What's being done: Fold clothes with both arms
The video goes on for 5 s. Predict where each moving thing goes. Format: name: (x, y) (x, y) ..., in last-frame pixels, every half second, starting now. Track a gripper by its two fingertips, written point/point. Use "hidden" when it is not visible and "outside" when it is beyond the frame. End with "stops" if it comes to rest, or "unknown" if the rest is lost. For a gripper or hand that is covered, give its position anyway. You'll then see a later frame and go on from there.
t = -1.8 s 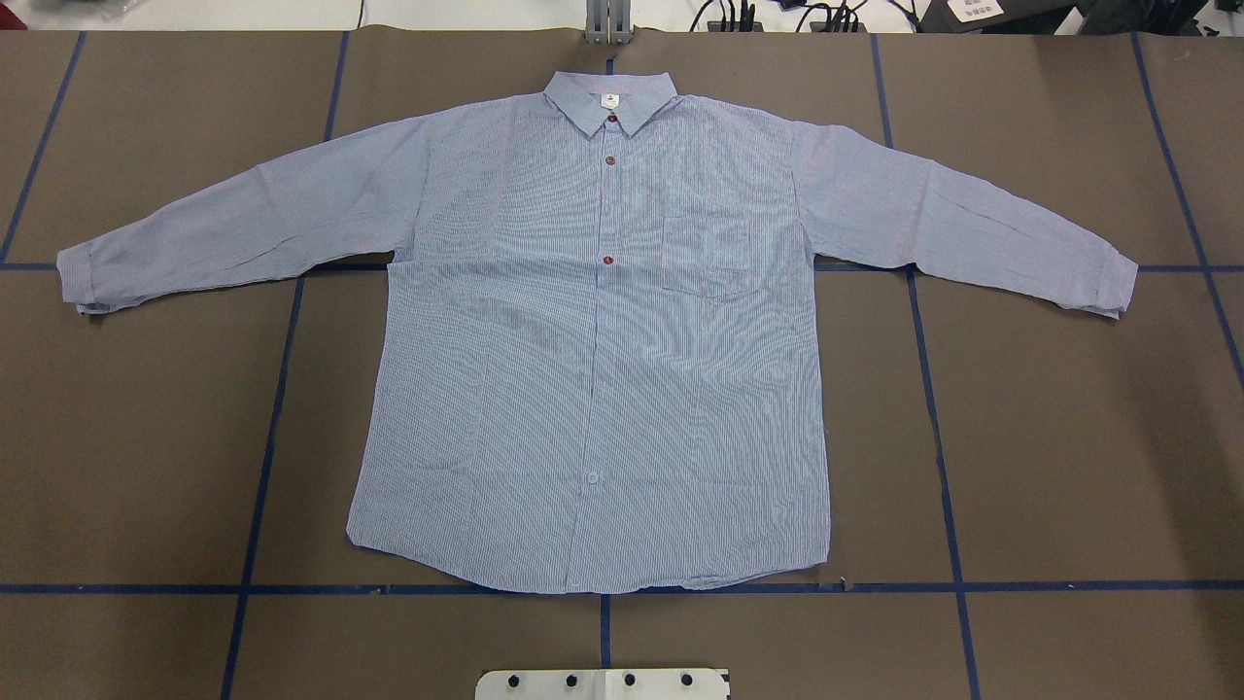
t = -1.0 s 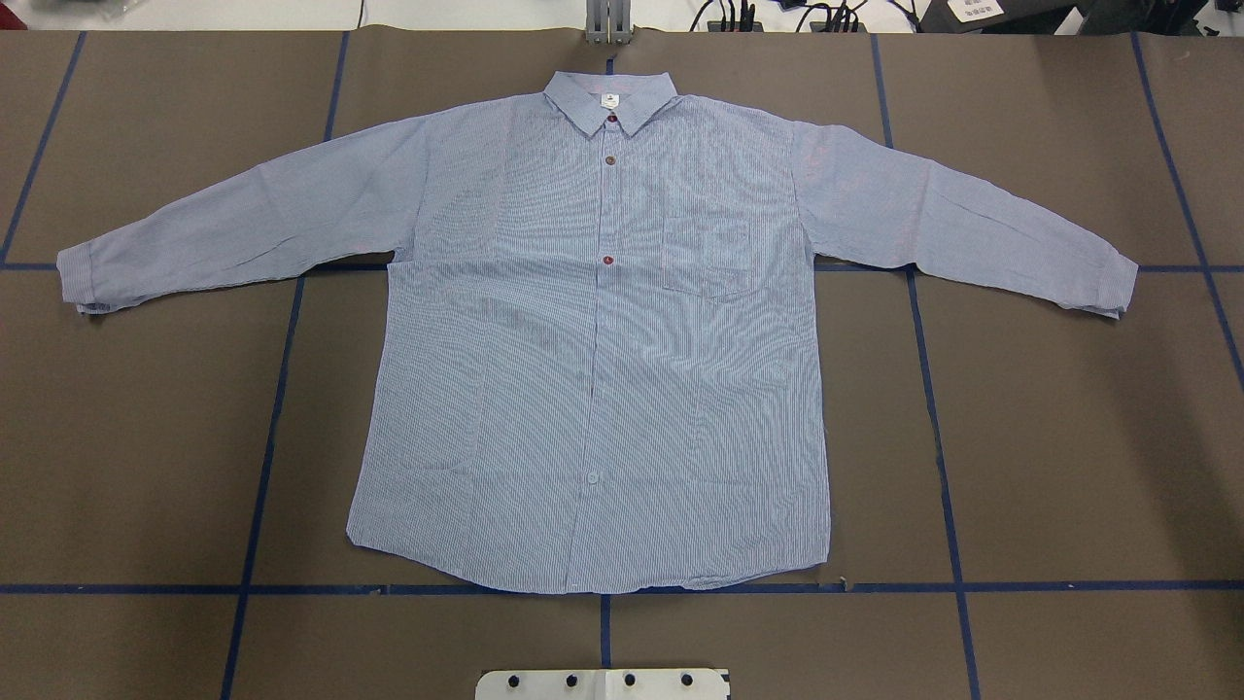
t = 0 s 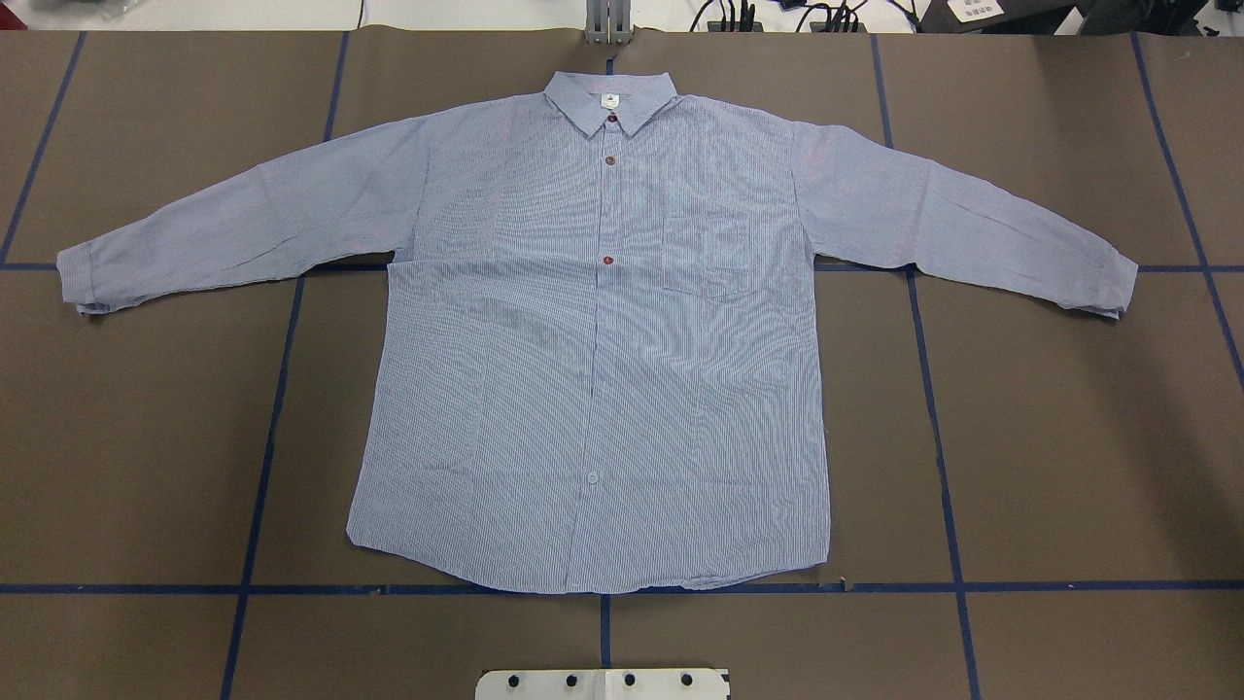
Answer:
robot's right gripper: outside outside (1206, 242)/outside (1163, 265)/(1216, 284) (1130, 279)/(1178, 298) (1113, 285)/(1146, 298) (1098, 285)/(1127, 296) (1103, 287)/(1119, 293) (1110, 288)/(1117, 291) (1110, 289)/(1134, 297) (1105, 289)/(1143, 303)

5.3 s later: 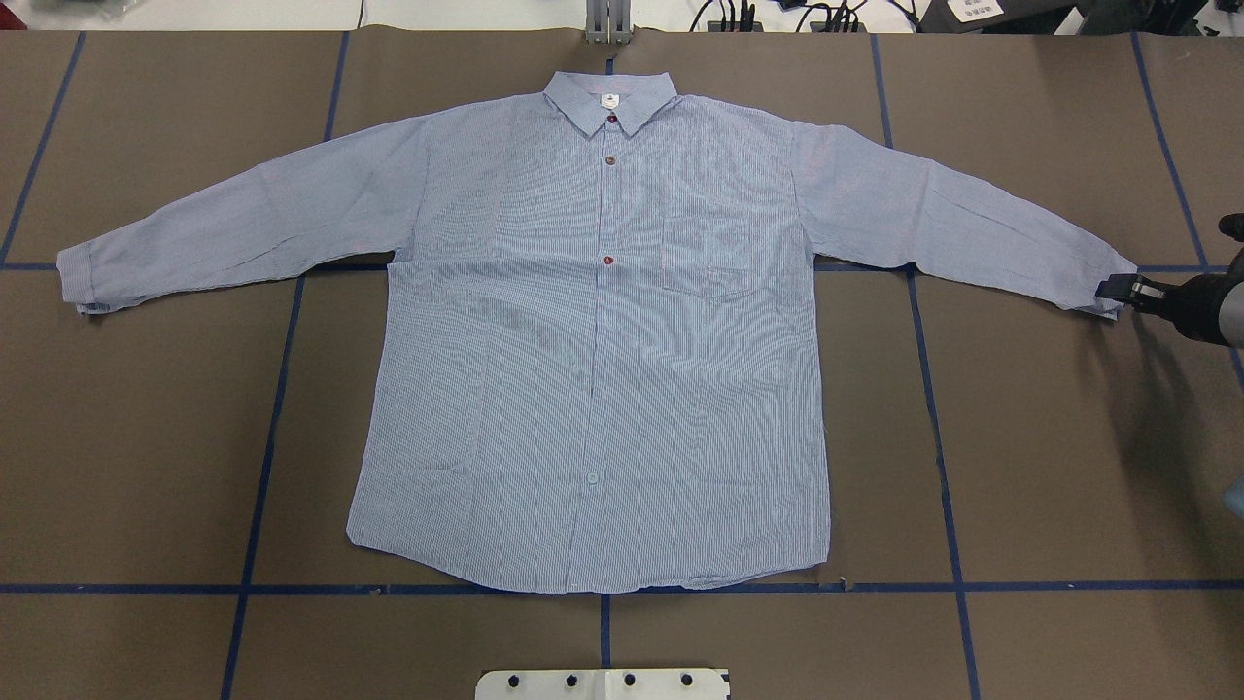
light blue striped shirt: (599, 327) (599, 327) (598, 327) (594, 327) (580, 328) (562, 333) stops
robot's right gripper: (1100, 289)/(1138, 303) (1095, 292)/(1128, 304) (1097, 293)/(1105, 296) (1060, 255)/(1060, 256) (914, 133)/(915, 134) (716, 87)/(717, 87) (576, 122)/(577, 123) (535, 161)/(536, 161) (494, 167)/(518, 172) (494, 95)/(571, 116) (658, 34)/(740, 51)

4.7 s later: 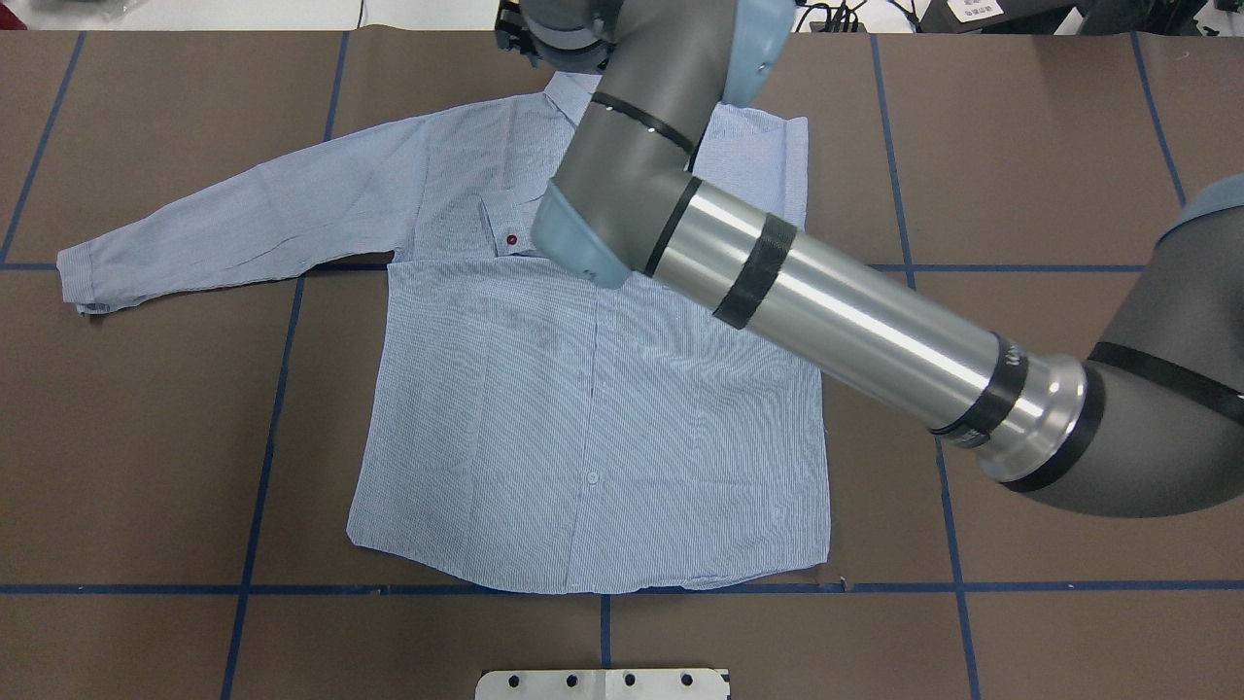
light blue striped shirt: (558, 334) (558, 334) (558, 334) (558, 334) (558, 334) (558, 334) (558, 334) (558, 334) (562, 335) (574, 338) (585, 340)
robot's left gripper: outside outside outside/(15, 238) (14, 266)/(63, 258) (62, 286)/(107, 277) (62, 293)/(104, 284) (69, 290)/(98, 284) (86, 286)/(87, 286) (117, 280)/(118, 280) (195, 207)/(196, 207) (433, 182)/(433, 182)
robot's right gripper: (545, 60)/(625, 81) (785, 38)/(869, 49) (1061, 69)/(1143, 69) (1146, 86)/(1228, 85) stops

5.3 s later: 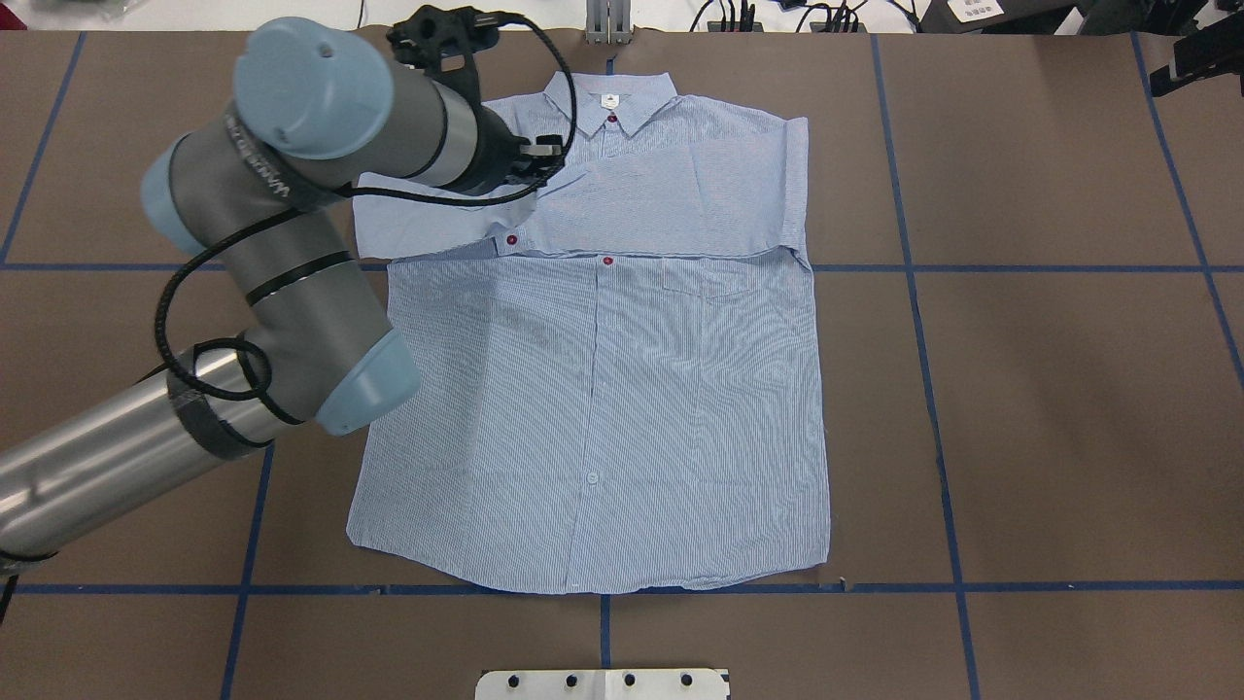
robot's left gripper: (545, 176)/(546, 176) (617, 171)/(618, 171) (626, 199)/(640, 198) (600, 206)/(677, 212) (545, 255)/(622, 270) (422, 298)/(496, 315) (329, 360)/(404, 372) (338, 453)/(412, 460) (334, 474)/(407, 482) (341, 496)/(409, 502) (349, 511)/(407, 512)
robot's right gripper: (1154, 87)/(1238, 87) (1155, 87)/(1238, 87) (1155, 86)/(1238, 86) (1153, 82)/(1237, 84) (1098, 104)/(1181, 115) (958, 234)/(1043, 254) (872, 381)/(958, 404) (863, 394)/(949, 417) stops

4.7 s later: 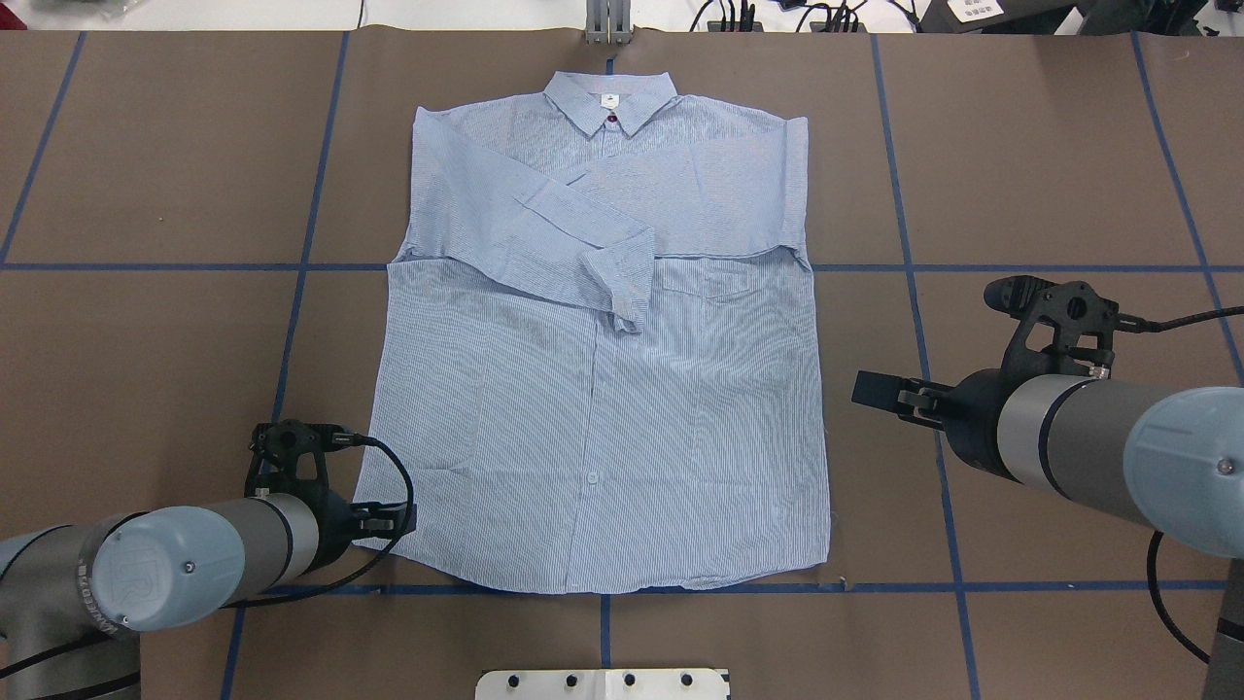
robot's left gripper: (347, 507)/(411, 509) (348, 512)/(406, 513) (349, 515)/(406, 516) (352, 517)/(406, 518) (352, 518)/(404, 519) (350, 518)/(402, 520) (361, 519)/(396, 520) (380, 517)/(380, 517) stops
robot's right gripper: (862, 390)/(947, 412) (861, 389)/(947, 412) (861, 390)/(946, 412) (861, 390)/(946, 412) (861, 389)/(946, 412) (861, 389)/(947, 411) (862, 389)/(948, 411) (862, 390)/(948, 412) (862, 390)/(948, 412) (849, 411)/(933, 436) (831, 474)/(911, 501)

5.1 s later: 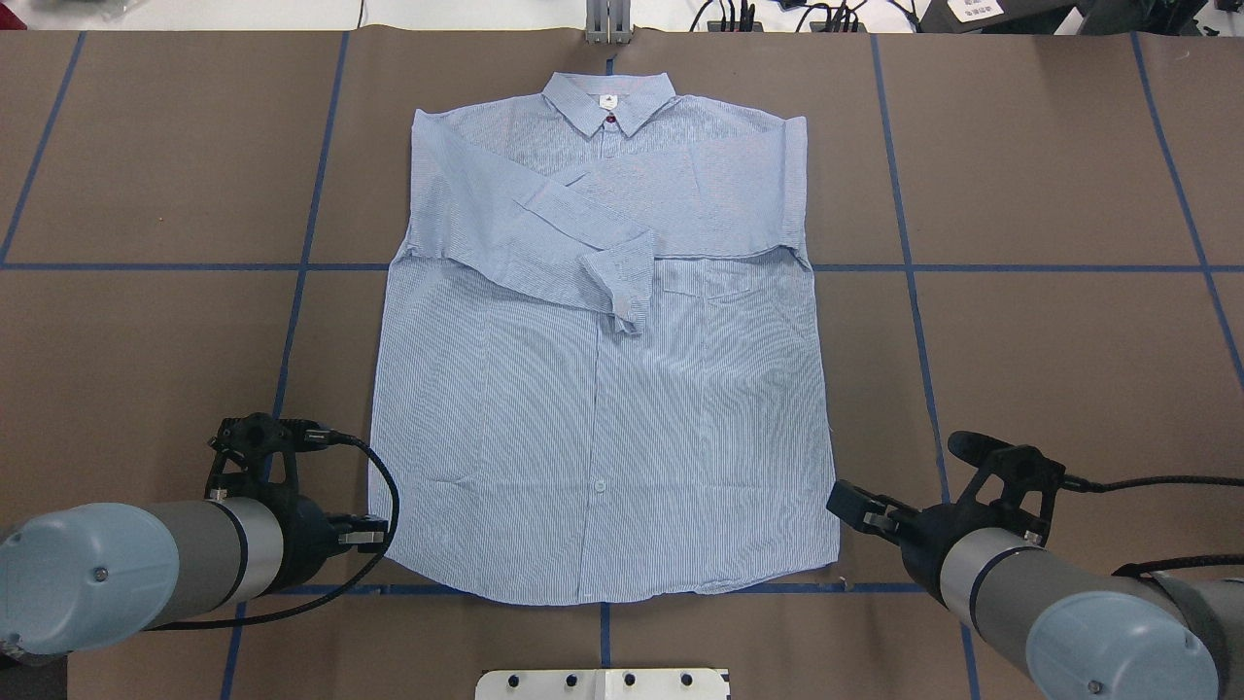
light blue striped shirt: (604, 350) (604, 350) (604, 350) (604, 350) (604, 350) (605, 350) (607, 372) (608, 421) (596, 410) (601, 342) (603, 322)
robot's left gripper: (374, 524)/(374, 524) (373, 516)/(373, 516) (371, 511)/(372, 511) (372, 510)/(372, 510) (372, 509)/(373, 509) (374, 509)/(374, 509) (378, 509)/(378, 509) (350, 539)/(351, 539) (324, 477)/(324, 477) (359, 331)/(360, 331) (366, 253)/(366, 253)
robot's right gripper: (839, 488)/(915, 515) (854, 529)/(914, 553) (830, 547)/(875, 565) (814, 549)/(851, 564) (819, 553)/(843, 562) (827, 556)/(834, 559) (835, 524)/(836, 525) (894, 522)/(895, 523) (887, 456)/(888, 456) (848, 317)/(849, 317) (831, 201)/(832, 202)

